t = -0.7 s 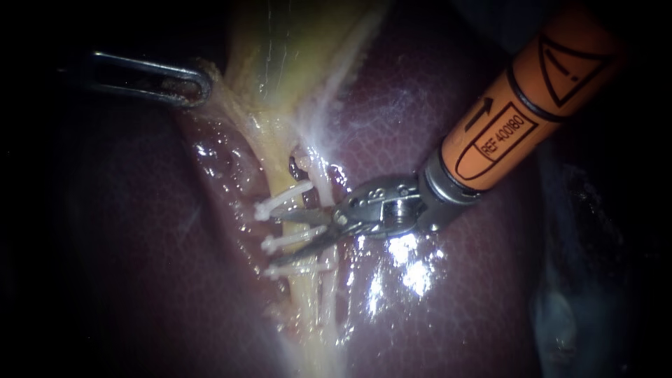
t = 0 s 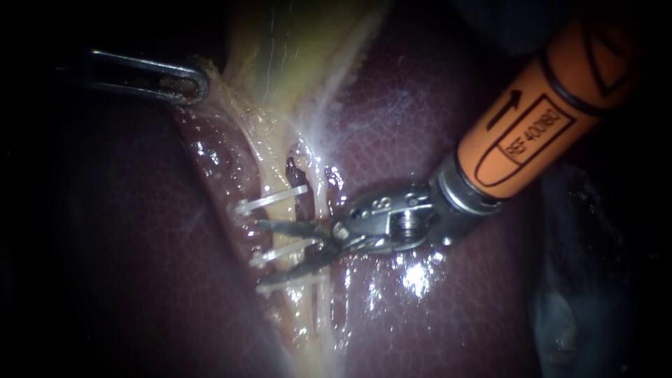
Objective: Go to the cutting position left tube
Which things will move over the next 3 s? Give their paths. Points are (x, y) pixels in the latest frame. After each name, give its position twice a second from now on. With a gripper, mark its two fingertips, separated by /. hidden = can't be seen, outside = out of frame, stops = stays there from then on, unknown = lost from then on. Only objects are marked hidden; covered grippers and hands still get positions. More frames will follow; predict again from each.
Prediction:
yellowish tube (duct): (287, 239) (286, 239) (285, 239) (284, 239) (277, 239) (274, 240) (265, 242)
white surgical clip: (271, 200) (270, 200) (270, 200) (268, 201) (264, 202) (261, 202) (252, 203)
white surgical clip: (281, 251) (281, 251) (281, 251) (279, 252) (273, 255) (271, 255) (264, 259)
white surgical clip: (290, 282) (289, 283) (288, 283) (287, 282) (282, 285) (281, 286) (273, 290)
right gripper: (255, 224)/(259, 283) (287, 213)/(293, 268) (308, 206)/(316, 255) (290, 212)/(297, 251) (265, 226)/(264, 257) (241, 234)/(243, 264) (209, 238)/(227, 277)

